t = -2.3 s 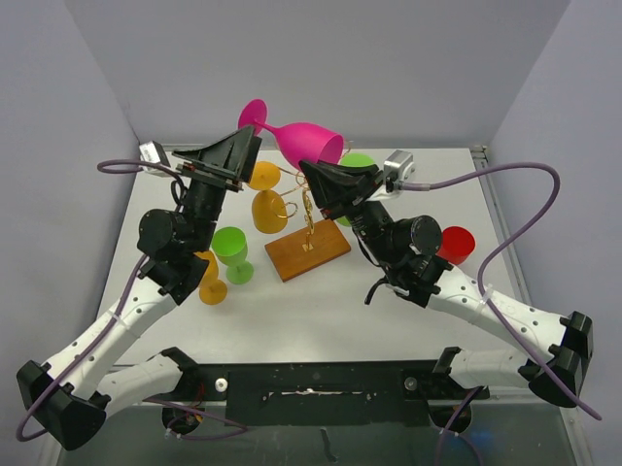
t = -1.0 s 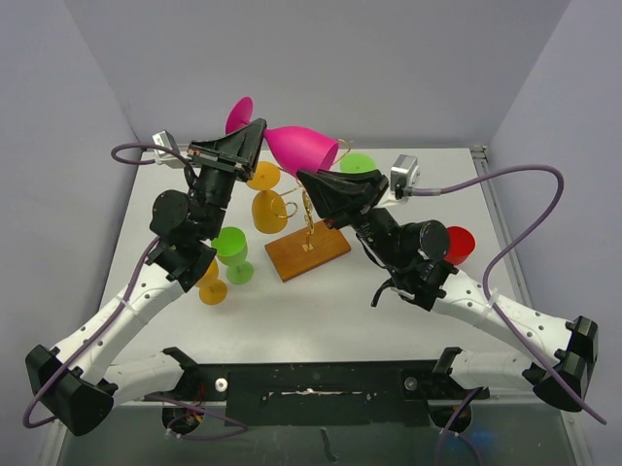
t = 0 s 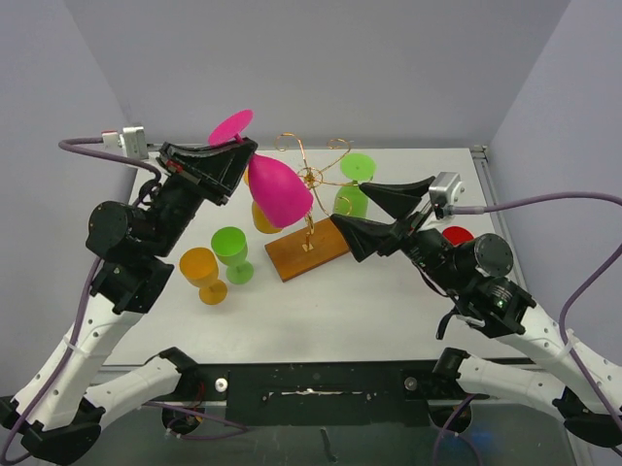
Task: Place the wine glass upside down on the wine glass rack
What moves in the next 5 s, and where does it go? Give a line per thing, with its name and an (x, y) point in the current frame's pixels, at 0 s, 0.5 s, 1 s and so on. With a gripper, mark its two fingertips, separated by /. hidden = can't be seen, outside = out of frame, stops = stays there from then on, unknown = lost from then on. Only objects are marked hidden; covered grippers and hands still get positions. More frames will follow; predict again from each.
pink wine glass: (269, 179) (275, 222) (280, 241) (283, 250) (294, 244) (328, 245) (354, 236) (364, 222) (357, 214) (347, 212) (335, 212)
robot's left gripper: (252, 139)/(252, 139) (279, 197)/(279, 197) (289, 226)/(289, 226) (293, 238)/(293, 238) (290, 237)/(293, 245) (276, 235)/(285, 258) (270, 233)/(281, 255) (265, 231)/(278, 252) (266, 233)/(278, 253) (263, 230)/(277, 250) (262, 229)/(276, 248)
robot's right gripper: (334, 210)/(358, 185) (327, 191)/(349, 168) (299, 211)/(316, 197) (292, 227)/(297, 225) (295, 229)/(295, 229) (329, 227)/(329, 227) (357, 214)/(357, 214) (366, 199)/(366, 199) (358, 189)/(358, 189) (350, 187)/(351, 187) (336, 189)/(336, 189)

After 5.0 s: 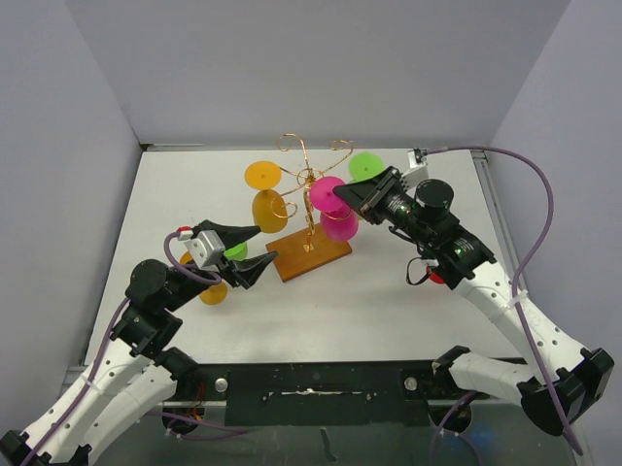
pink wine glass: (335, 212) (335, 215) (342, 218) (344, 223) (346, 227) stops
red wine glass: (452, 251) (452, 251) (452, 251) (452, 251) (452, 251) (452, 251) (452, 251) (452, 251) (451, 251) (446, 251) (437, 252)
robot's left gripper: (262, 229)/(276, 248) (261, 228)/(275, 247) (261, 228)/(275, 247) (260, 227)/(275, 246) (259, 226)/(274, 245) (259, 226)/(274, 245) (259, 226)/(274, 245) (258, 226)/(273, 244) (255, 223)/(271, 241) (248, 221)/(264, 238) (245, 225)/(262, 243)
robot's right gripper: (336, 189)/(336, 189) (340, 194)/(340, 194) (344, 197)/(344, 197) (352, 202)/(352, 202) (361, 200)/(361, 200) (361, 200)/(365, 205) (361, 198)/(372, 208) (395, 195)/(410, 207) (438, 206)/(457, 219) (443, 239)/(454, 245) (441, 239)/(449, 244)

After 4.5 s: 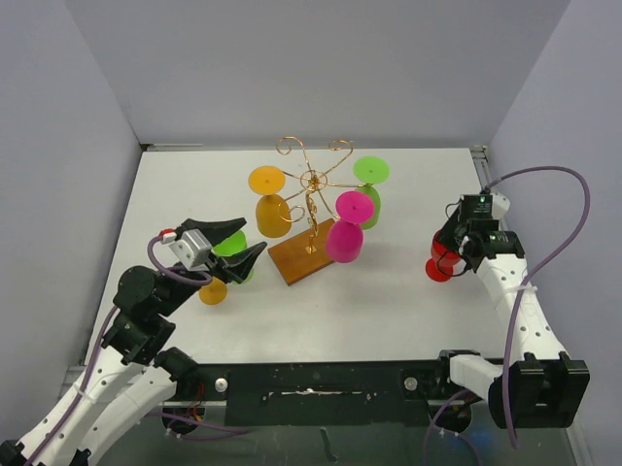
red wine glass: (446, 251) (437, 252) (437, 252) (438, 251) (439, 248) (446, 174) (411, 118) (327, 102) (306, 110) (299, 121) (297, 121)
robot's left gripper: (248, 221)/(264, 238) (245, 225)/(262, 243) (243, 225)/(260, 243) (243, 225)/(260, 243) (244, 216)/(261, 232) (256, 183)/(271, 197) (261, 147)/(271, 148) (278, 126)/(282, 120) (260, 114)/(260, 105) (262, 108)/(262, 103) (264, 114)/(263, 108)
robot's right gripper: (443, 239)/(453, 245) (441, 239)/(450, 244) (436, 228)/(448, 235) (423, 233)/(435, 238) (432, 233)/(432, 233) (447, 172)/(447, 172) (420, 110)/(420, 110) (330, 120)/(330, 119) (313, 134)/(313, 134) (308, 145)/(308, 145) (311, 144)/(311, 144)

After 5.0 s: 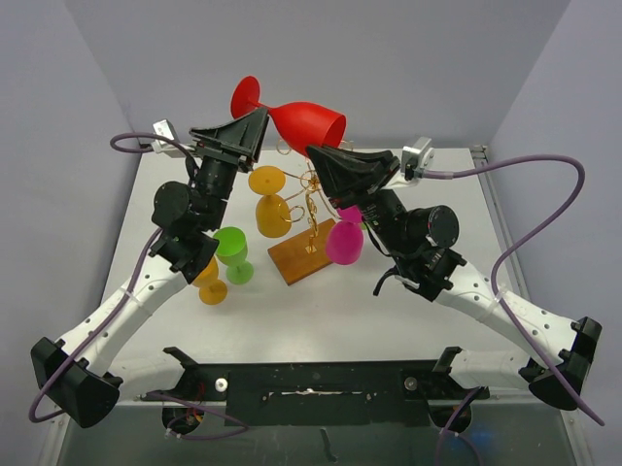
red wine glass: (297, 121) (296, 123) (289, 133) (288, 138) (285, 158) (279, 211) (272, 257) (271, 263) (272, 261) (279, 260) (287, 260)
robot's left gripper: (264, 114)/(263, 108) (265, 118)/(264, 111) (264, 117)/(263, 112) (260, 112)/(260, 110) (261, 122)/(261, 121) (281, 183)/(281, 185) (281, 244)/(281, 246) (281, 250)/(281, 252) (280, 247)/(281, 248) (280, 246)/(280, 247) (270, 239)/(276, 252)
robot's right gripper: (311, 144)/(311, 144) (310, 146)/(310, 146) (303, 154)/(303, 154) (303, 160)/(304, 160) (306, 185)/(324, 169) (328, 200)/(350, 177) (289, 211)/(306, 194) (278, 239)/(289, 230) (278, 237)/(284, 237) (282, 236)/(282, 236) (291, 237)/(291, 237)

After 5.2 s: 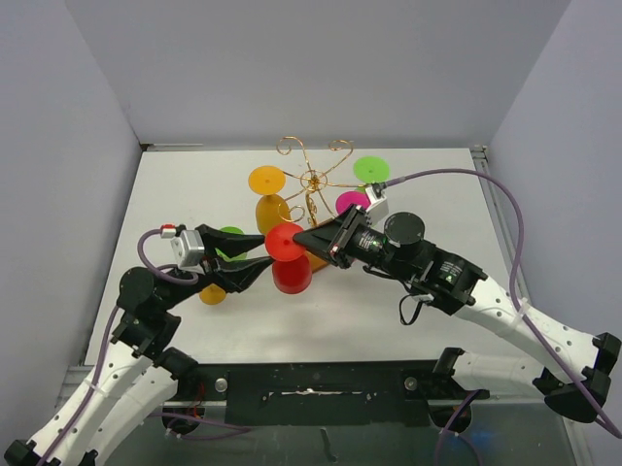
red wine glass: (290, 259) (303, 248) (310, 235) (308, 227) (304, 221) (296, 222) (287, 225) (291, 230) (300, 230) stops
robot's left gripper: (266, 238)/(273, 253) (256, 235)/(266, 248) (239, 225)/(252, 236) (228, 221)/(245, 232) (226, 221)/(244, 232) (225, 220)/(243, 231) (222, 220)/(240, 230) (214, 217)/(233, 223) (210, 216)/(230, 222) stops
robot's right gripper: (295, 237)/(295, 237) (310, 224)/(310, 224) (319, 208)/(319, 208) (315, 201)/(315, 201) (310, 197)/(310, 197) (298, 198)/(298, 198) (289, 200)/(289, 200) (291, 206)/(291, 206) (300, 205)/(301, 205) (304, 207)/(307, 210) (302, 199)/(312, 210)

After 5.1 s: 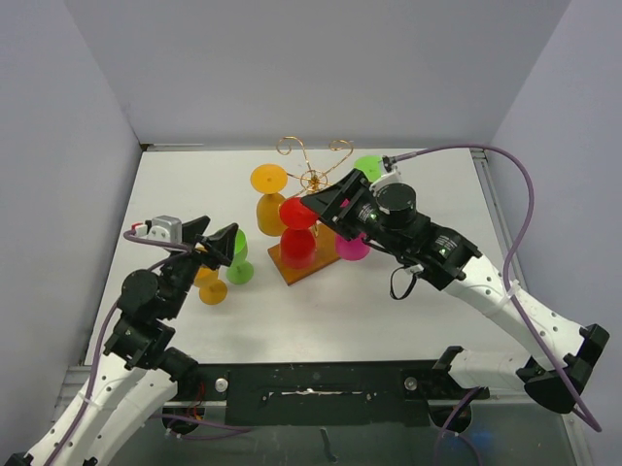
green wine glass: (232, 252) (232, 252) (232, 252) (232, 252) (231, 248) (235, 241) (210, 195) (186, 149) (202, 126) (224, 119) (241, 120)
robot's left gripper: (210, 216)/(234, 221) (212, 219)/(236, 220) (227, 232)/(241, 231) (241, 239)/(249, 239) (245, 232)/(245, 232) (238, 225)/(238, 225) (206, 195)/(206, 195) (172, 155)/(172, 155) (180, 140)/(180, 140) (199, 134)/(199, 134) (216, 135)/(216, 135)
robot's right gripper: (305, 199)/(316, 211) (317, 212)/(331, 220) (341, 217)/(357, 215) (342, 202)/(360, 199) (340, 196)/(358, 194) (341, 193)/(359, 192) (328, 178)/(346, 178) (291, 150)/(307, 151) (269, 133)/(281, 141) (269, 124)/(273, 137) (278, 106)/(278, 119)

